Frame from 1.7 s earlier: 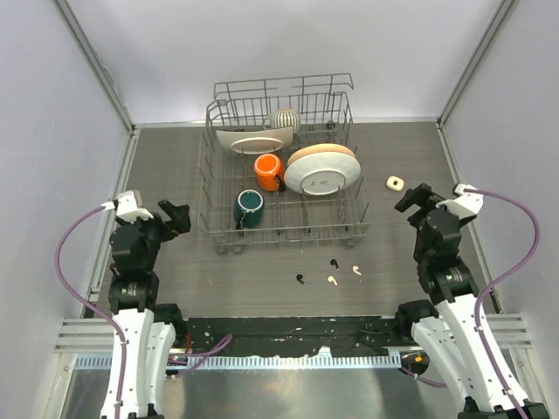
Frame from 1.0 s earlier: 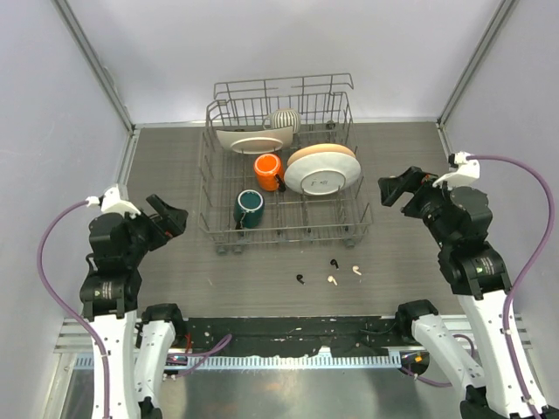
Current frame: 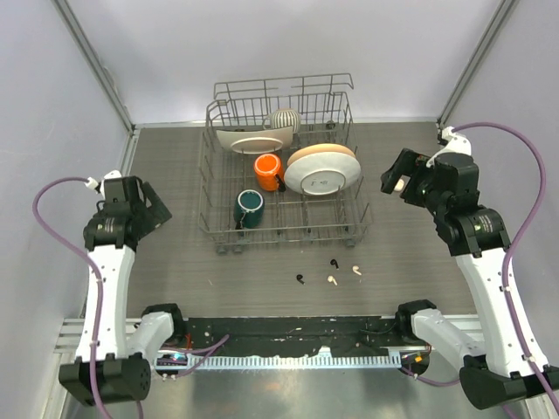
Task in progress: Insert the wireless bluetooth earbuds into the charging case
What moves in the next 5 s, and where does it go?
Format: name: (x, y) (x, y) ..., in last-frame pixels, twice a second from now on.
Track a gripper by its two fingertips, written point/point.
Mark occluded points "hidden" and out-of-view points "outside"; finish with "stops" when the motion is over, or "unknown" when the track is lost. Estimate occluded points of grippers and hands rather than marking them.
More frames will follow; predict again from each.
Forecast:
black charging case: hidden hidden (153, 222) (153, 222) (153, 222) (154, 215) (154, 209) (184, 202) (229, 202) (273, 214) (281, 213)
robot's left gripper: (132, 236)/(161, 215) (123, 237)/(150, 217) (133, 227)/(157, 210) (144, 228)/(162, 215) (144, 227)/(161, 214) (147, 227)/(161, 217) (147, 219)/(161, 208) (165, 197)/(182, 193) (227, 197)/(240, 208) (272, 205)/(282, 221) (276, 203)/(287, 220)
robot's right gripper: (384, 177)/(417, 186) (372, 181)/(403, 190) (374, 182)/(406, 190) (375, 182)/(408, 190) (375, 182)/(407, 190) (374, 182)/(406, 190) (364, 185)/(394, 192) (341, 187)/(363, 194) (320, 196)/(341, 201) (295, 203)/(314, 206) (281, 209)/(298, 210)

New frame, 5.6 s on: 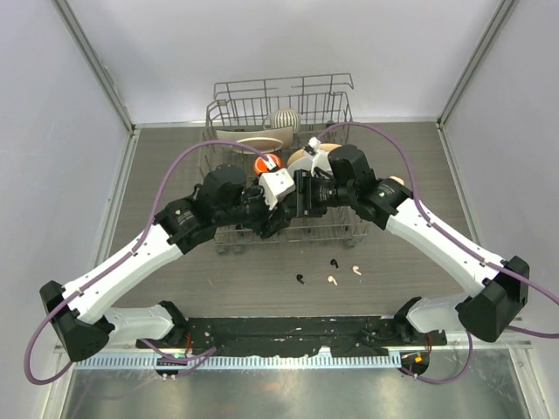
black charging case: (286, 210) (288, 210) (290, 209) (302, 206) (313, 204) (315, 205) (313, 208) (312, 210) (310, 212) (294, 218) (284, 224)
robot's left gripper: (279, 204)/(289, 222) (275, 198)/(292, 222) (257, 197)/(281, 222) (238, 198)/(265, 219) (221, 195)/(245, 204) (223, 195)/(243, 195) (230, 201)/(243, 194) (224, 201)/(238, 193) (228, 198)/(240, 193) (257, 206)/(263, 204) (268, 210)/(271, 203)
robot's right gripper: (275, 216)/(285, 216) (278, 216)/(284, 216) (283, 211)/(289, 211) (295, 205)/(301, 205) (310, 203)/(315, 202) (311, 208)/(316, 208) (310, 211)/(314, 209) (309, 212)/(313, 210) (306, 214)/(309, 213) (290, 221)/(292, 219) (277, 232)/(277, 230)

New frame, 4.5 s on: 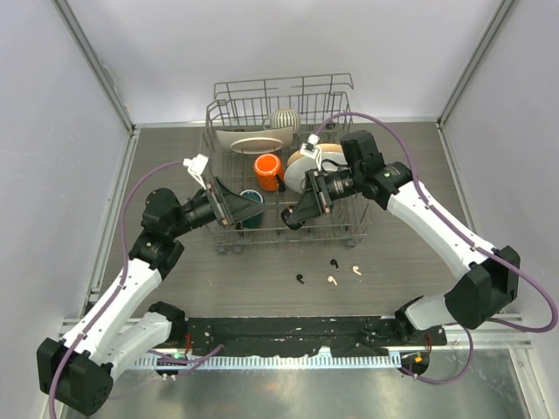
black charging case: (292, 218) (283, 224) (281, 229) (284, 231) (282, 244) (276, 274) (271, 304) (275, 303) (278, 297) (279, 296) hidden
robot's left gripper: (258, 206)/(264, 204) (268, 211)/(271, 203) (264, 221)/(272, 210) (264, 223)/(272, 211) (249, 222)/(263, 214) (218, 222)/(241, 214) (201, 227)/(226, 219) (199, 229)/(225, 220) stops
robot's right gripper: (289, 221)/(291, 219) (276, 233)/(277, 230) (280, 235)/(282, 232) (282, 236)/(284, 232) (287, 247)/(289, 243) (285, 297)/(287, 293) (268, 319)/(272, 315) (268, 304)/(274, 302) (275, 297)/(282, 297) (272, 295)/(281, 296) (269, 296)/(287, 295)

